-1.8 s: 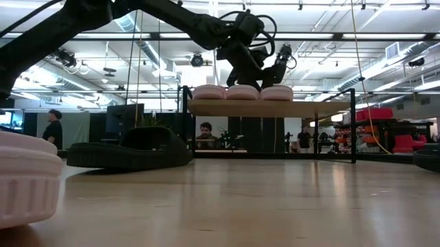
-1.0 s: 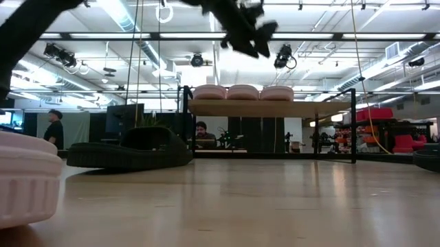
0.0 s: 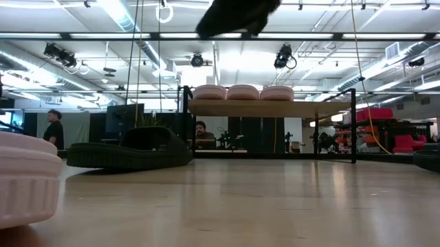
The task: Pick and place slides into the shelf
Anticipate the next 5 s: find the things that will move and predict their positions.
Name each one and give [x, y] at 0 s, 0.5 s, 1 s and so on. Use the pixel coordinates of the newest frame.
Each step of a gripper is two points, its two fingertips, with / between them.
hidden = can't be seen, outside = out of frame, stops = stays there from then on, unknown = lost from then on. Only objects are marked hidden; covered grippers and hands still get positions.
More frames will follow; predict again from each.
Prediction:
pink slide sandal: [7, 180] [7, 180] [7, 180] [7, 180] [7, 180] [16, 174] [61, 143] [137, 83] [205, 63] [272, 43] [328, 53]
robot's left gripper: outside [141, 44]/[137, 42] [158, 30]/[158, 27] [149, 16]/[150, 11] [149, 15]/[150, 10] [148, 15]/[150, 10] [148, 16]/[149, 11] [142, 20]/[144, 14] [142, 20]/[144, 15] [138, 23]/[139, 18] [138, 23]/[139, 18]
robot's right gripper: [198, 34]/[199, 38] [128, 20]/[130, 27] [28, 27]/[39, 33] outside outside outside outside [192, 0]/outside outside [289, 29]/[290, 29] [331, 47]/[331, 47]

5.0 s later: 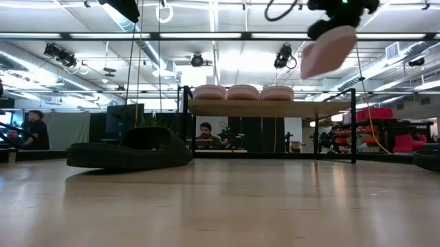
pink slide sandal: [328, 53] [329, 69] [318, 75] [312, 85] [308, 90] stops
robot's left gripper: [138, 23]/[139, 18] [145, 18]/[147, 13] stops
robot's right gripper: [331, 47]/[331, 47] [331, 62]/[331, 61] [320, 69]/[321, 68] [314, 79]/[314, 79] [309, 91]/[309, 91] [308, 96]/[308, 95] [309, 99]/[309, 99] [310, 102]/[310, 101] [311, 105]/[312, 105] [308, 106]/[309, 106] [305, 101]/[310, 100]

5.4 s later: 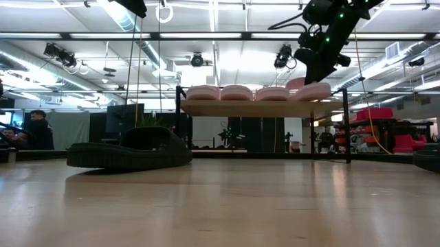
robot's right gripper: [304, 84]/[309, 84] [303, 85]/[307, 84] [299, 78]/[305, 75] [299, 74]/[304, 71] [306, 50]/[312, 47] [314, 81]/[315, 81] [294, 98]/[295, 98] [293, 111]/[293, 111] [289, 93]/[289, 93] [289, 78]/[289, 78] [318, 81]/[318, 81]

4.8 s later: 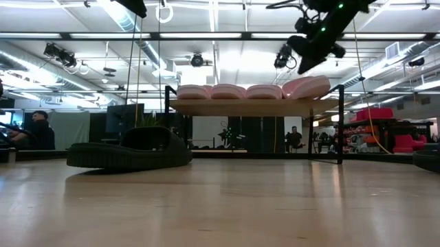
pink slide sandal: [306, 88] [300, 89] [289, 91] [285, 91] [281, 91] [278, 90] [282, 90] [286, 89] stops
wooden shelf with black frame: [254, 121] [250, 122] [243, 122] [240, 122] [237, 122] [235, 122] [237, 122] stops
pink slide sandal: [195, 92] [191, 92] [184, 93] [181, 93] [178, 93] [176, 93] [178, 92] [180, 92] stops
pink slide sandal: [228, 92] [224, 92] [217, 93] [214, 93] [211, 93] [209, 93] [211, 92] [212, 92] [215, 92] stops
pink slide sandal: [264, 92] [259, 92] [250, 93] [248, 93] [246, 92] [245, 92] [247, 92] [249, 92] stops
robot's left gripper: [146, 18]/[146, 13] [147, 17]/[148, 12] [148, 16]/[149, 11] [149, 16]/[149, 11] [149, 16]/[149, 11] [151, 14]/[152, 9] [151, 14]/[152, 9] [152, 13]/[153, 8] [152, 13]/[153, 8] [152, 13]/[152, 8] [137, 18]/[135, 11]
robot's right gripper: [298, 72]/[298, 72] [312, 90]/[312, 90] [300, 99]/[300, 99] [296, 101]/[296, 101] [298, 107]/[298, 107] [302, 103]/[302, 103] [323, 93]/[323, 93] [295, 79]/[295, 79] [295, 105]/[295, 105] [299, 65]/[299, 65] [305, 12]/[305, 12]

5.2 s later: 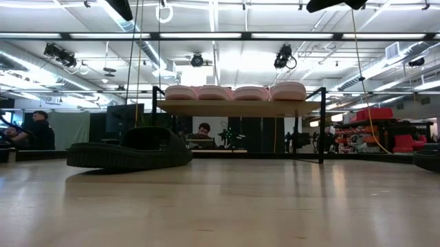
black slide sandal: [130, 150] [130, 150] [130, 150] [130, 150] [132, 150] [132, 150] [132, 150] [132, 150] [133, 150] [140, 149] [153, 148]
robot's left gripper: [130, 19]/[125, 11] [139, 83]/[129, 84] [166, 116]/[157, 126] [160, 118]/[153, 127] [159, 118]/[152, 127] [122, 123]/[110, 130] [92, 120]/[68, 128] [93, 137]/[68, 151] [101, 141]/[86, 157] [112, 166]/[111, 168] [174, 124]/[174, 125]
robot's right gripper: [308, 12]/[308, 12] [298, 12]/[298, 13] [295, 15]/[295, 16] [295, 16]/[296, 16] [296, 16]/[296, 17] [300, 25]/[300, 26] [302, 31]/[302, 32] [301, 34]/[301, 34] [302, 37]/[303, 38] [310, 31]/[310, 31] [313, 30]/[313, 30]

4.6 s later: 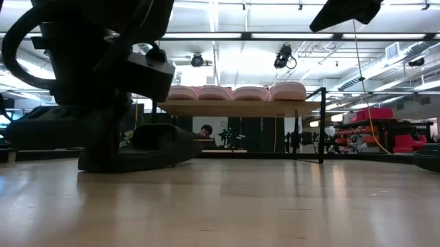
black slide sandal: [142, 149] [156, 148] [170, 147] [184, 145] [184, 149] stops
robot's left gripper: [113, 165]/[112, 166] [182, 122]/[183, 123] [178, 140]/[178, 141] [191, 150]/[191, 151] [189, 149]/[191, 152] [184, 145]/[193, 153] [221, 105]/[228, 108] [214, 100]/[216, 103] [200, 101]/[201, 102] stops
robot's right gripper: [312, 30]/[312, 31] [313, 30]/[313, 31] [315, 32]/[315, 33] [315, 32]/[315, 33] [315, 32]/[315, 33] [315, 32]/[315, 33] [330, 27]/[330, 28] outside outside outside outside

